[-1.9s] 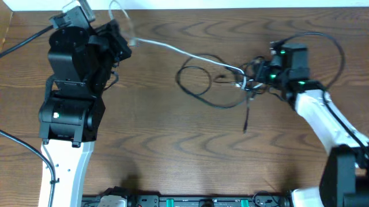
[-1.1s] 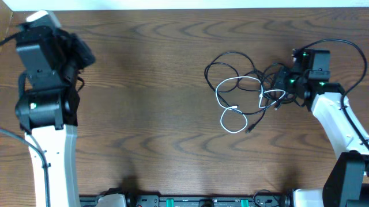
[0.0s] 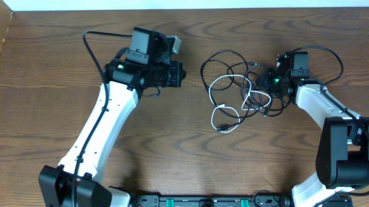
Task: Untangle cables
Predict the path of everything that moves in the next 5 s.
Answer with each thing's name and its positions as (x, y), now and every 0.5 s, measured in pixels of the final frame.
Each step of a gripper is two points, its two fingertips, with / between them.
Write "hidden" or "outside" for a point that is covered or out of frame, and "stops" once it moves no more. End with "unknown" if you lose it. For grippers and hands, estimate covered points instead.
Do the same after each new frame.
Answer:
white cable: (236, 101) (236, 101) (236, 101) (236, 101) (236, 101) (230, 100) (218, 80) (193, 65) (186, 79) (199, 88) (201, 97)
black cable: (238, 87) (238, 87) (238, 87) (238, 87) (238, 87) (239, 87) (237, 92) (234, 98) stops
black cable: (258, 94) (258, 94) (258, 94) (258, 94) (258, 94) (257, 93) (251, 92) (243, 93) stops
robot's left gripper: (185, 74)/(186, 74) (208, 85)/(216, 88) (224, 94)/(233, 98) (238, 93)/(247, 99) (237, 99)/(246, 104) (241, 103)/(242, 103) (201, 64)/(202, 64) (184, 28)/(185, 28) (188, 42)/(189, 42) (203, 60)/(204, 60) (208, 68)/(209, 69)
robot's right gripper: (257, 80)/(257, 80) (256, 81)/(256, 81) (256, 83)/(256, 83) (256, 83)/(256, 83) (256, 83)/(256, 83) (256, 83)/(256, 83) (256, 83)/(256, 83) (254, 86)/(255, 87) (247, 78)/(265, 80) (223, 72)/(238, 58) (209, 78)/(217, 57)

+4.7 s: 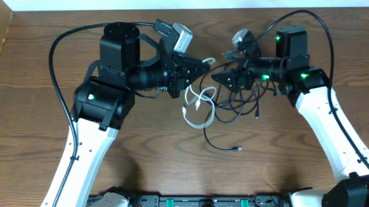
white cable: (199, 99) (202, 96) (202, 94) (197, 93) (198, 90) (211, 86) (233, 71) (292, 51) (346, 41) (354, 25) (332, 40)
robot's left gripper: (209, 66)/(210, 67) (207, 66)/(207, 67) (209, 65)/(209, 66) (202, 54)/(202, 55) (201, 54)/(202, 54) (200, 53)/(203, 56) (194, 47)/(204, 54) (188, 50)/(199, 55) (187, 49)/(198, 54) (184, 47)/(196, 51) (187, 46)/(198, 49)
robot's right gripper: (212, 76)/(223, 57) (207, 80)/(213, 60) (206, 61)/(206, 61) (210, 62)/(218, 53) (196, 74)/(201, 56) (198, 55)/(198, 55) (232, 42)/(232, 42) outside outside outside (356, 14)/outside

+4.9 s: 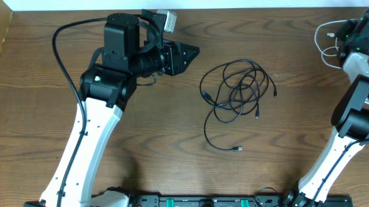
white cable: (332, 41) (331, 36) (330, 40) (328, 46) (325, 52) stops
robot's left gripper: (186, 46)/(198, 49) (187, 46)/(198, 49) (185, 48)/(198, 51) (167, 62)/(182, 64) (172, 67)/(186, 69) (223, 76)/(235, 82) (237, 92)/(247, 97) (238, 95)/(248, 100) (239, 93)/(249, 98) (243, 101)/(253, 106) (242, 102)/(252, 107)
robot's right gripper: (357, 20)/(364, 25) (349, 25)/outside (337, 37)/(362, 50) (313, 30)/(330, 41) (305, 39)/(325, 49) (304, 40)/(326, 50) (305, 40)/(327, 50) (303, 45)/(325, 55) stops

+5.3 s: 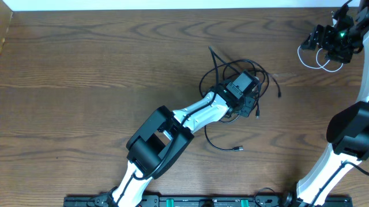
black cable: (236, 98) (228, 92) (208, 72) (183, 78) (158, 85) (142, 86) (139, 87) (137, 87) (143, 78) (147, 64) (124, 86)
black cable: (242, 92) (240, 86) (221, 85) (202, 93) (183, 100) (175, 103) (174, 103) (173, 103) (194, 80) (241, 56) (248, 60)
robot's left gripper: (245, 104)/(247, 105) (228, 73)/(229, 74) (198, 27)/(199, 27) outside (130, 4)/(131, 4) (95, 9)/(96, 8) (97, 11)/(98, 10) (98, 13)/(99, 13) (96, 16)/(97, 15) (65, 20)/(66, 19) (16, 34)/(17, 33)
robot's right gripper: (303, 45)/(325, 55) (300, 44)/(321, 53) (260, 41)/(278, 45) (222, 49)/(240, 46) (190, 70)/(206, 62) (166, 97)/(178, 83) (150, 118)/(160, 103) (152, 118)/(156, 114) (195, 58)/(195, 58) (293, 18)/(293, 18) (304, 21)/(304, 21)

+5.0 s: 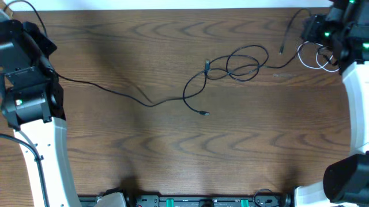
black cable: (124, 86) (121, 89) (130, 95) (124, 88) (119, 82) (113, 77) (109, 77) (104, 76) (102, 79) stops
black cable: (248, 60) (227, 63) (223, 66) (222, 73) (222, 81) (222, 85) (222, 84) (223, 83) (221, 85) (218, 85) (218, 82)
robot's left gripper: (16, 34)/(17, 33) (25, 31)/(26, 30) (72, 54)/(73, 54) (81, 59)/(82, 58) (69, 34)/(70, 34) (56, 29)/(58, 29) (62, 27)/(63, 27) (31, 24)/(33, 24) (20, 26)/(21, 26) (20, 26)/(21, 26) (23, 29)/(25, 29)
robot's right gripper: (304, 21)/(304, 21) (242, 31)/(242, 31) (223, 44)/(246, 44) (198, 66)/(218, 66) (185, 75)/(204, 74) (182, 86)/(200, 88) (176, 90)/(186, 91) (179, 87)/(191, 89) (195, 86)/(201, 87) (193, 74)/(196, 75) (198, 47)/(205, 48)

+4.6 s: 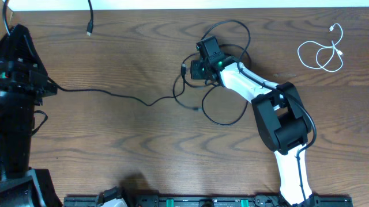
black cable: (101, 81) (102, 81) (105, 82) (123, 93) (126, 98) (127, 99) stops
robot's left gripper: (20, 27)/(21, 26) (24, 30)/(25, 29) (27, 33)/(28, 32) (67, 72)/(68, 71) (75, 76)/(76, 75) stops
robot's right gripper: (193, 70)/(197, 70) (200, 42)/(207, 42) (215, 41)/(226, 44) (192, 70)/(206, 65) (193, 87)/(205, 77) (201, 83)/(201, 83) (201, 66)/(206, 62) (196, 86)/(209, 72) (197, 92)/(207, 79) (195, 93)/(203, 83) (196, 95)/(201, 89)

